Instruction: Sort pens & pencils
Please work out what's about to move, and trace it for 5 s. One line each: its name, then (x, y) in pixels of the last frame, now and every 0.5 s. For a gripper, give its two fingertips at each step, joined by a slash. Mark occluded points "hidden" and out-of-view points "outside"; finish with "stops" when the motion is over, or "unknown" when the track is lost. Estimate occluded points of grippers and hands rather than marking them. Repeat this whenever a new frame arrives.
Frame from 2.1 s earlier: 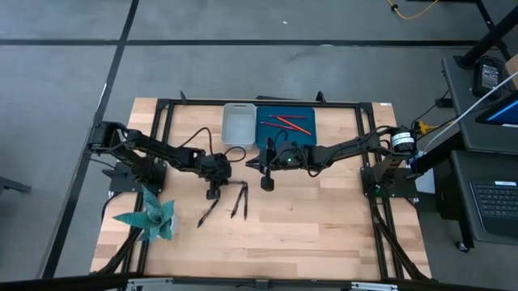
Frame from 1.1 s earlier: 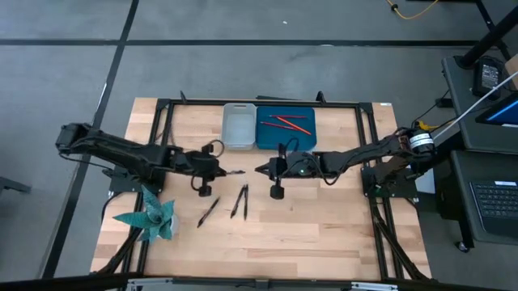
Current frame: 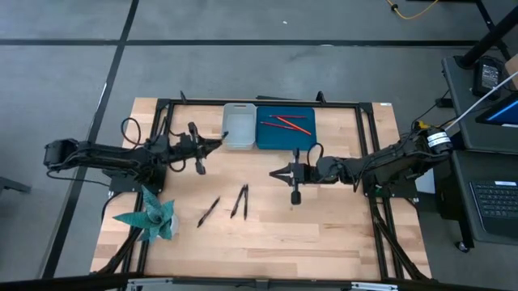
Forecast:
black pen: (220, 142) (230, 122) (237, 118) (238, 121) (239, 124) (240, 128) (240, 129) (243, 137) stops
robot's left gripper: (222, 142)/(222, 142) (230, 123)/(230, 124) (237, 119)/(238, 120) (237, 121)/(237, 122) (234, 124)/(235, 124) (236, 132)/(236, 132) (236, 129)/(238, 131) (239, 131)/(240, 133) (244, 141)/(245, 142) (236, 155)/(236, 155) (221, 176)/(221, 176)
robot's right gripper: (269, 175)/(269, 174) (269, 171)/(270, 169) (270, 172)/(270, 171) (271, 173)/(271, 172) (271, 173)/(271, 172) (271, 175)/(271, 174) (271, 175)/(271, 174) (271, 178)/(271, 177) (272, 179)/(272, 178) (273, 189)/(273, 188) (276, 199)/(276, 198)

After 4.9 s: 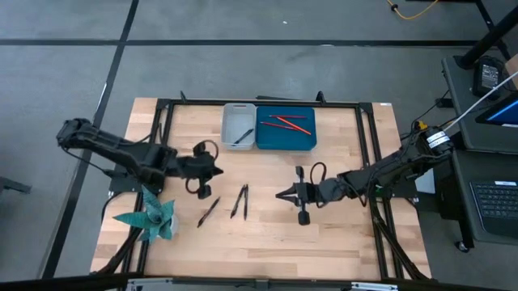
black pen: (209, 212) (209, 212) (209, 212) (209, 212) (209, 212) (210, 215) (210, 215) (210, 214) (215, 210) (220, 205) (225, 199)
robot's left gripper: (223, 171)/(223, 171) (210, 199)/(210, 199) (207, 200)/(207, 202) (204, 206)/(205, 210) (205, 210)/(207, 214) (204, 213)/(206, 217) (203, 214)/(204, 218) (202, 216)/(202, 217) (208, 213)/(208, 214) (216, 204)/(216, 205) (224, 197)/(224, 197)

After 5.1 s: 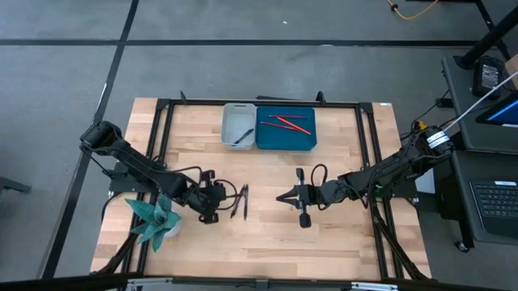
black pen: (226, 198) (230, 185) (234, 172) (237, 159) (235, 145) (233, 130) (234, 120) (236, 118) (235, 125) (235, 130) (235, 130)
robot's left gripper: (225, 197)/(225, 197) (230, 185)/(230, 185) (240, 172)/(240, 172) (240, 158)/(240, 159) (238, 142)/(238, 142) (234, 129)/(234, 129) (233, 125)/(233, 125) (235, 120)/(235, 121) (233, 128)/(233, 129) (231, 130)/(232, 132) (232, 126)/(234, 129)

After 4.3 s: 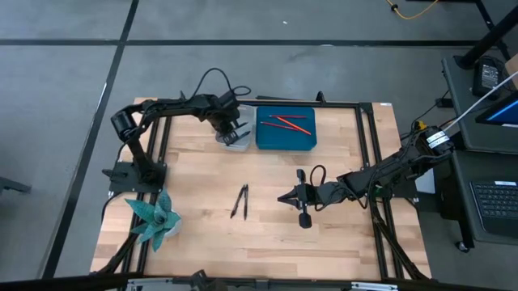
robot's left gripper: (229, 133)/(230, 133) (232, 126)/(234, 129) (228, 133)/(229, 136) (226, 151)/(227, 155) (224, 186)/(223, 190) (236, 189)/(236, 193) (235, 191)/(235, 195) (237, 193)/(238, 197) (237, 200)/(238, 204) (241, 203)/(242, 206) (245, 200)/(246, 203)

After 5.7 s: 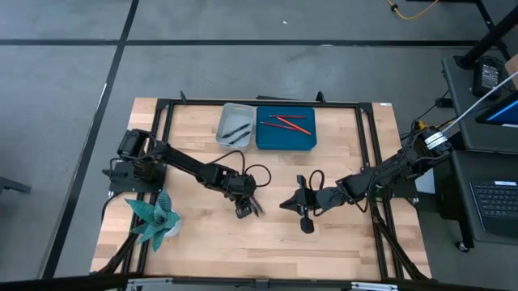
black pen: (249, 201) (251, 200) (252, 200) (252, 200) (252, 200) (251, 200) (250, 200) (250, 199) (247, 199) (247, 193) (248, 180)
robot's left gripper: (245, 199)/(246, 203) (242, 201)/(243, 204) (241, 202)/(240, 206) (250, 199)/(249, 203) (251, 197)/(250, 202) (250, 199)/(249, 203) (250, 199)/(248, 203) (249, 201)/(248, 202) (248, 198)/(248, 199) (245, 197)/(245, 198) (248, 182)/(248, 183)
robot's right gripper: (280, 208)/(280, 207) (280, 208)/(280, 207) (280, 208)/(280, 207) (280, 208)/(280, 207) (280, 208)/(280, 207) (281, 208)/(280, 207) (283, 213)/(283, 212) (283, 214)/(283, 212) (283, 213)/(283, 212) (283, 214)/(283, 213) (284, 219)/(284, 218)

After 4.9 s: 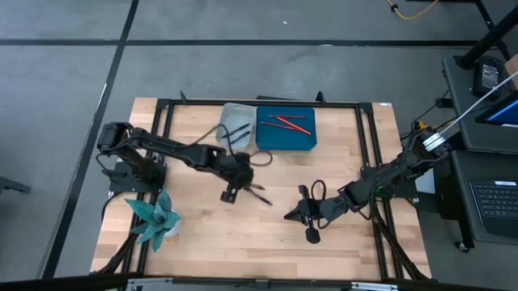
black pen: (248, 184) (244, 168) (242, 154) (236, 138) (230, 122) (232, 118) (235, 120) (237, 124) (237, 128) stops
robot's left gripper: (248, 185)/(248, 186) (248, 170)/(248, 171) (247, 155)/(247, 156) (240, 135)/(240, 135) (233, 119)/(234, 119) (236, 119)/(237, 119) (232, 118)/(233, 119) (237, 125)/(237, 126) (237, 131)/(238, 132) (239, 128)/(240, 131) (245, 129)/(245, 133)
robot's right gripper: (284, 219)/(284, 218) (284, 216)/(284, 215) (283, 213)/(283, 212) (283, 213)/(283, 212) (282, 207)/(282, 206) stops

